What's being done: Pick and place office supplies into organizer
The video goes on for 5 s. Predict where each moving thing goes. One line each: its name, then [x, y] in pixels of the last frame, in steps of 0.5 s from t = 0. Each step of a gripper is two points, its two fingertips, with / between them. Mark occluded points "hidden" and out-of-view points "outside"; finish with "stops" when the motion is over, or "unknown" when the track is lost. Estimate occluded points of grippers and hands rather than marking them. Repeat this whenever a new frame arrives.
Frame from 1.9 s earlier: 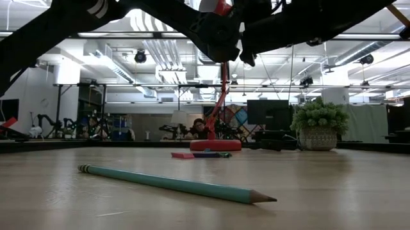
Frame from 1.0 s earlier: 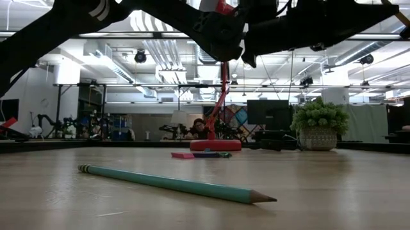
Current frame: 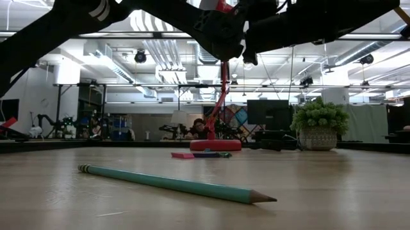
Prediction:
robot's left gripper: outside outside outside outside outside outside outside outside outside outside [396, 0]/[396, 0]
robot's right gripper: [407, 34]/[406, 34] [408, 31]/[407, 32] outside outside outside outside outside outside outside outside outside

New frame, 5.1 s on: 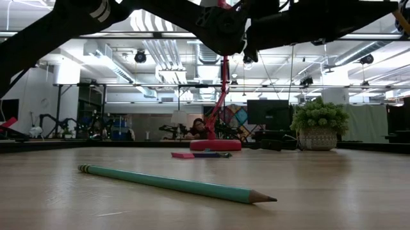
yellow pencil: [406, 26] [402, 86] hidden hidden hidden hidden hidden hidden hidden hidden hidden
robot's left gripper: [395, 2]/[397, 1] [394, 3]/[398, 1] [394, 1]/outside [347, 26]/[348, 24] [248, 33]/[248, 31] [214, 36]/[214, 35] [205, 43]/[204, 42] [171, 45]/[170, 44] [145, 46]/[144, 44] [131, 68]/[130, 67] [134, 60]/[133, 59]
robot's right gripper: outside outside outside outside outside/[357, 4] outside outside outside outside outside/[218, 21] [150, 46]/[174, 65]

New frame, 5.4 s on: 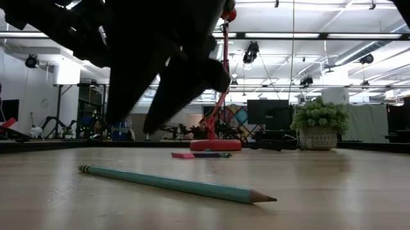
teal pencil: [177, 184] [177, 184] [177, 184] [179, 184] [181, 183] [184, 183] [188, 180] [192, 178] stops
robot's right gripper: [116, 119]/[146, 127] [116, 131]/[143, 144] [115, 145]/[145, 152] [129, 179]/[160, 179] [160, 202]/[184, 197] [205, 215]/[217, 203] [261, 220]/[258, 203] [297, 220]/[282, 202] [315, 200]/[297, 185] [263, 177]/[256, 170] [240, 202]/[235, 189]

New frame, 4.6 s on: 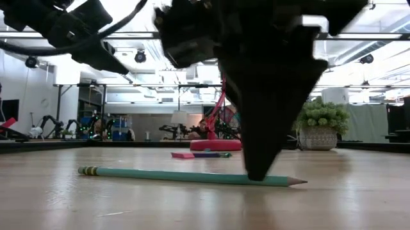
teal pencil: [192, 177] [192, 177] [187, 175] [198, 160] [219, 121] [277, 167] [277, 167] [276, 166] [274, 165] [272, 165] [270, 164]
robot's right gripper: [258, 176]/[252, 170] [241, 204]/[236, 191] [242, 195]/[242, 194] [259, 171]/[259, 170] [252, 108]/[252, 108] [252, 13]/[252, 13] [216, 64]/[220, 68] [189, 118]/[204, 127] [193, 168]/[204, 166] [207, 176]/[211, 172] [226, 183]/[226, 182]

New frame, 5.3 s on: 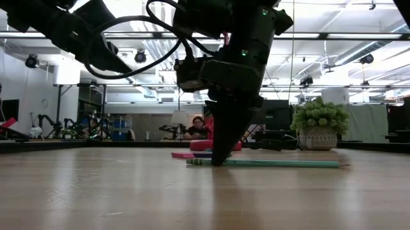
teal pencil: [268, 164] [271, 127] [272, 98] hidden hidden hidden hidden [404, 14] [399, 35] [404, 48] [406, 66]
robot's right gripper: [228, 186]/[228, 186] [224, 155]/[224, 155] [223, 78]/[223, 78] outside outside outside outside outside [382, 29]/[382, 29] [396, 44]/[396, 44] [404, 66]/[404, 66]

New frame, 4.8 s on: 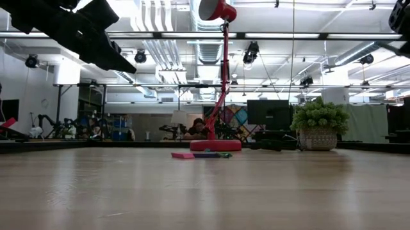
teal pencil: [406, 56] [405, 70] [404, 68] [406, 68] [405, 77] stops
robot's left gripper: [136, 69]/[134, 68] [136, 69]/[134, 68] [136, 69]/[134, 68] [136, 69]/[134, 68] [139, 77]/[138, 77] [143, 70]/[142, 70] [146, 65]/[145, 65] stops
robot's right gripper: [402, 53]/[402, 53] [401, 70]/[401, 70] [393, 61]/[393, 61] [402, 62]/[402, 62] [409, 65]/[409, 65] [402, 52]/[401, 53] [387, 15]/[376, 31] [363, 32]/[362, 44] [364, 37]/[364, 41] [366, 63]/[370, 63] [373, 77]/[374, 73]

